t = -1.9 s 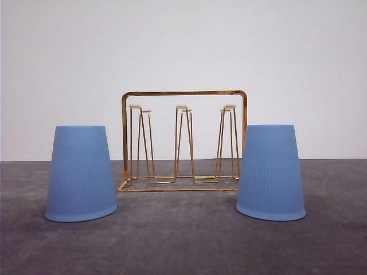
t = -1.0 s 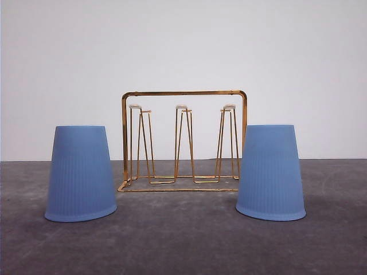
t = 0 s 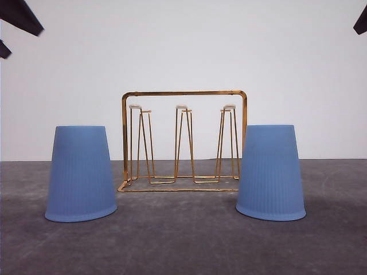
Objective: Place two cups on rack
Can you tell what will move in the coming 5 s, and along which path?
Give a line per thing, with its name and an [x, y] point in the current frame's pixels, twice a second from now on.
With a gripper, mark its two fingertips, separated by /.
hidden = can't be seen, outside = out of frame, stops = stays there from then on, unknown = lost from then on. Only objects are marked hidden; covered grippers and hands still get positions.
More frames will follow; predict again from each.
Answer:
blue ribbed cup: [81, 174] [81, 174] [85, 176] [87, 137] [92, 110] [111, 113] [130, 120] [130, 135] stops
left gripper: [9, 55]/[41, 32] [59, 116]/[96, 105] [69, 166]/[115, 163] [71, 130]/[117, 128] [77, 104]/[121, 103] [97, 108]/[137, 105] [115, 116]/[153, 112] [113, 129]/[150, 127] [82, 72]/[120, 55] [36, 101]/[80, 79] [2, 122]/[50, 97]
right gripper: [356, 30]/[366, 36] [350, 20]/[366, 29] [350, 20]/[366, 29] [350, 20]/[366, 29] [350, 20]/[366, 29] [350, 20]/[366, 29] [350, 20]/[366, 29] [349, 19]/[366, 29] [349, 19]/[366, 29] [311, 57]/[341, 69] [269, 106]/[310, 118]

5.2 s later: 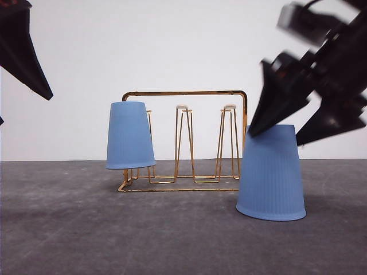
blue ribbed cup: [271, 173] [274, 152] [266, 134] [246, 135] [234, 135] stops
left gripper: [2, 122]/[50, 97] [2, 122]/[50, 97] [2, 122]/[50, 97] [2, 122]/[50, 97] [2, 122]/[50, 97] [2, 122]/[50, 98] [1, 122]/[48, 100] [14, 115]/[33, 110] [19, 114]/[26, 112] outside outside
right gripper: [251, 133]/[295, 143] [243, 146]/[293, 150] [238, 135]/[284, 137] [222, 135]/[264, 137] [220, 123]/[260, 126] [245, 88]/[289, 99] [292, 107]/[331, 119] [309, 99]/[329, 108] [316, 102]/[321, 105] stops

